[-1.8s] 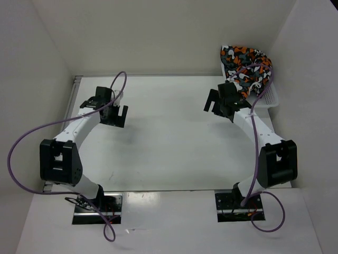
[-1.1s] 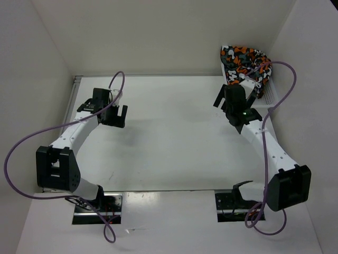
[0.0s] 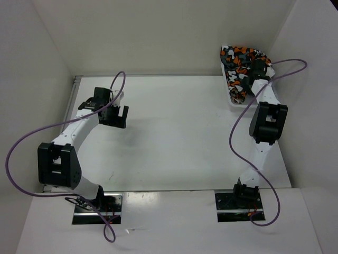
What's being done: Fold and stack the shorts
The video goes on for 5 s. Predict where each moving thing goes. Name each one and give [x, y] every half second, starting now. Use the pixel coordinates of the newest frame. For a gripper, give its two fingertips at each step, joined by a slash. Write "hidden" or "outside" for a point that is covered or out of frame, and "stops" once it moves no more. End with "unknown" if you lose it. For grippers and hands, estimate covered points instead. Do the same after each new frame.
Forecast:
orange camouflage shorts: [245, 71] [242, 61] [189, 120] [163, 151] [159, 158] [158, 152] [154, 143] [151, 142] [148, 138] [150, 139] [152, 140]
robot's left gripper: [109, 123]/[125, 126] [112, 121]/[128, 124] [97, 94]/[115, 97] [99, 107]/[114, 109] [114, 146]/[127, 147] [134, 135]/[134, 135] [128, 117]/[128, 117] [125, 117]/[125, 117] [122, 116]/[122, 116] [118, 131]/[131, 133] [113, 115]/[127, 116]
robot's right gripper: [243, 86]/[246, 89] [244, 53]/[244, 53] [202, 37]/[204, 37] [183, 101]/[189, 103] [158, 137]/[174, 137] [166, 136]/[182, 137] [177, 156]/[192, 160] [181, 164]/[196, 171] [180, 158]/[180, 158] [173, 88]/[188, 94] [169, 147]/[184, 149]

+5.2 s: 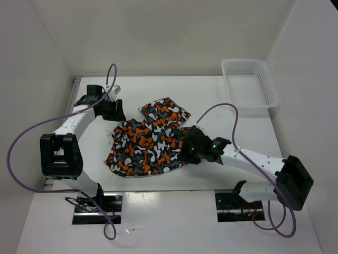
orange camouflage shorts: [152, 140] [151, 143] [153, 145] [153, 145] [153, 146] [152, 141] [150, 115] [150, 115] [151, 115] [152, 114] [149, 113]
robot's left gripper: [119, 118]/[126, 119] [125, 139]/[125, 139] [132, 140]/[135, 141] [107, 133]/[121, 135] [112, 143]/[126, 146] [130, 127]/[130, 127] [114, 94]/[128, 96] [92, 135]/[106, 134] [101, 134]/[113, 133] [108, 116]/[108, 116] [109, 107]/[109, 107]
robot's right gripper: [177, 159]/[184, 161] [175, 155]/[177, 155] [172, 104]/[182, 109] [167, 140]/[181, 142] [184, 134]/[198, 140] [189, 145]/[199, 152] [183, 127]/[189, 131] [187, 127]/[201, 136] [192, 130]/[206, 139] [189, 139]/[202, 148] [178, 136]/[180, 138]

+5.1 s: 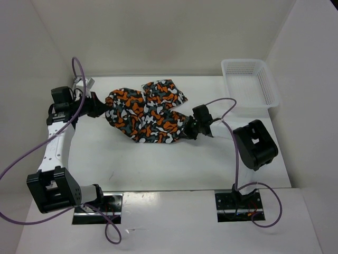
orange camouflage shorts: [148, 113] [149, 102] [155, 114] [153, 111] [147, 102] [157, 103] [159, 119] [160, 124] [161, 124] [164, 118] [169, 107]
robot's left gripper: [109, 107]/[109, 107] [103, 88]/[103, 88] [108, 111]/[108, 111] [108, 113]/[108, 113] [104, 95]/[104, 95] [102, 125]/[114, 125] [102, 146]/[114, 144] [110, 155]/[122, 153] [118, 149]/[118, 149] [113, 134]/[113, 134] [107, 96]/[107, 96]
robot's right gripper: [178, 135]/[178, 135] [201, 89]/[202, 90] [197, 124]/[204, 128] [181, 133]/[189, 139] [195, 82]/[195, 82] [204, 123]/[210, 127] [208, 135]/[218, 144] [203, 146]/[211, 156] [202, 147]/[207, 155] [199, 130]/[199, 130] [198, 86]/[198, 86]

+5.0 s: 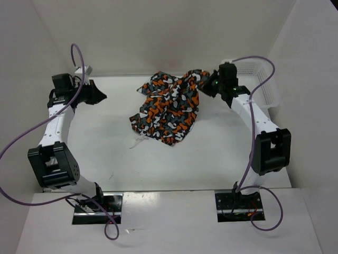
orange camouflage shorts: [169, 107] [169, 108] [172, 109] [175, 111] [174, 115] [173, 120] [175, 121] [175, 123] stops
robot's left gripper: [107, 96]/[107, 96] [141, 124]/[142, 125] [168, 133]/[176, 141] [168, 143]/[173, 150] [152, 150]/[152, 150] [145, 152]/[145, 152] [143, 152]/[143, 152] [137, 146]/[142, 150] [137, 156]/[143, 161] [133, 158]/[138, 164] [131, 152]/[140, 161]
robot's right gripper: [198, 87]/[198, 87] [202, 104]/[202, 104] [210, 106]/[210, 106] [216, 109]/[216, 109] [215, 125]/[216, 126] [202, 149]/[211, 160] [217, 144]/[219, 155] [213, 142]/[218, 154] [214, 142]/[219, 153] stops

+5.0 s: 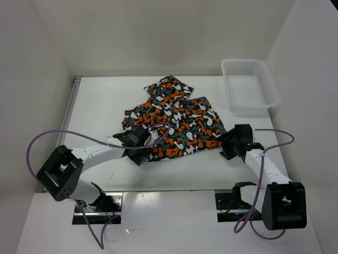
orange camouflage shorts: [173, 123] [173, 123] [173, 122] [174, 121] [173, 117] [174, 117] [176, 118] [177, 118] [177, 118] [171, 110] [165, 97]
robot's left gripper: [131, 152]/[140, 161] [140, 156]/[141, 157] [140, 154]/[140, 154] [138, 150]/[138, 150] [138, 145]/[138, 145] [137, 145]/[137, 145] [135, 140]/[135, 140] [135, 135]/[135, 135] [135, 134]/[135, 134] [131, 126]/[131, 126] [109, 60]/[109, 60]
robot's right gripper: [215, 140]/[220, 152] [215, 140]/[221, 153] [218, 142]/[223, 152] [220, 143]/[220, 144] [213, 135]/[218, 144] [215, 140]/[215, 141] [218, 136]/[220, 142] [211, 149]/[213, 158] [211, 147]/[213, 151] [219, 133]/[219, 133] [240, 83]/[240, 83]

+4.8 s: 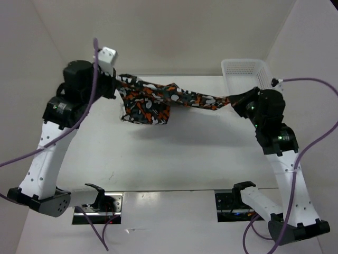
orange camouflage shorts: [162, 99] [172, 93] [172, 110] [164, 117] [158, 118] [154, 92] [160, 75] [163, 98] [162, 124] [160, 124] [156, 126]
robot's left gripper: [118, 82]/[118, 82] [85, 47]/[85, 47] [89, 52]/[89, 52] [118, 65]/[118, 65] [119, 76]/[119, 76] [112, 54]/[112, 54] [56, 35]/[56, 35] [72, 41]/[72, 41] [115, 76]/[115, 76] [125, 76]/[125, 76] [125, 72]/[125, 72]
robot's right gripper: [230, 97]/[230, 97] [261, 73]/[261, 73] [273, 72]/[273, 72] [223, 66]/[223, 66] [209, 79]/[209, 79] [216, 62]/[216, 62] [260, 40]/[260, 40] [265, 46]/[265, 46] [219, 68]/[219, 68] [215, 80]/[215, 80] [192, 96]/[192, 96]

